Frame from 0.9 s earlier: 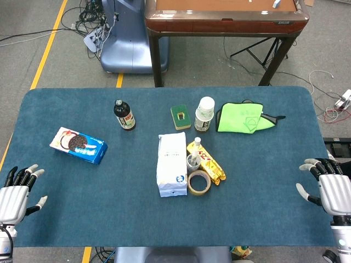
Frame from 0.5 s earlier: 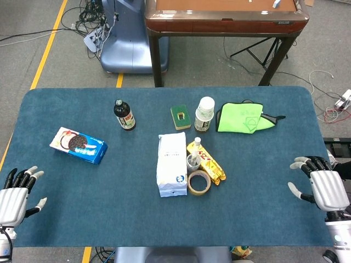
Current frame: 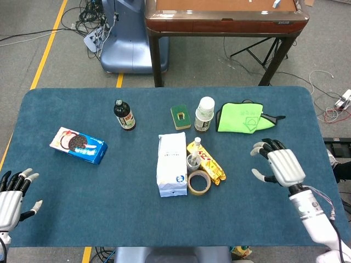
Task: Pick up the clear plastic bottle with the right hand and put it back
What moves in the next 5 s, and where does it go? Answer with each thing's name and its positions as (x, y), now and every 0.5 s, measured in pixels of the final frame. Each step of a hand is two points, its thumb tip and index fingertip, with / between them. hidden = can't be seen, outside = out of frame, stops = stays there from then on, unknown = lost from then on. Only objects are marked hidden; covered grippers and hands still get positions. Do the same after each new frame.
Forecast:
clear plastic tube bottle with white cap: (195, 152) (195, 152) (195, 152) (195, 152) (195, 152) (195, 152) (195, 152) (195, 152) (194, 152) (209, 148) (238, 145)
right robot hand: (253, 170)/(252, 154) (220, 164)/(218, 147) (205, 159)/(204, 143) (196, 157)/(198, 139) (194, 155)/(194, 138) (194, 154)/(194, 140) (195, 153)/(194, 141) (195, 153)/(195, 142) (193, 154)/(195, 142) (211, 152)/(210, 140) (239, 149)/(239, 139)

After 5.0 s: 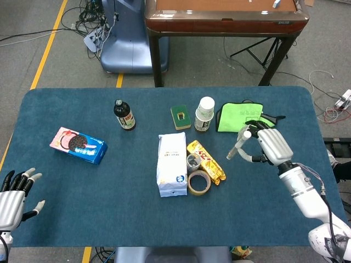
clear plastic tube bottle with white cap: (238, 145) (235, 150) (246, 149) (241, 151) (248, 149) (248, 147) (245, 147) (229, 146) (208, 144) (199, 148) (198, 153)
right robot hand: (239, 149)/(239, 139) (236, 152)/(236, 143) (246, 152)/(246, 141) (242, 152)/(242, 144) (248, 152)/(248, 142) (248, 150)/(248, 141) (246, 150)/(245, 141) (230, 149)/(229, 140) (209, 148)/(208, 138) (201, 152)/(201, 140) (199, 159)/(198, 145)

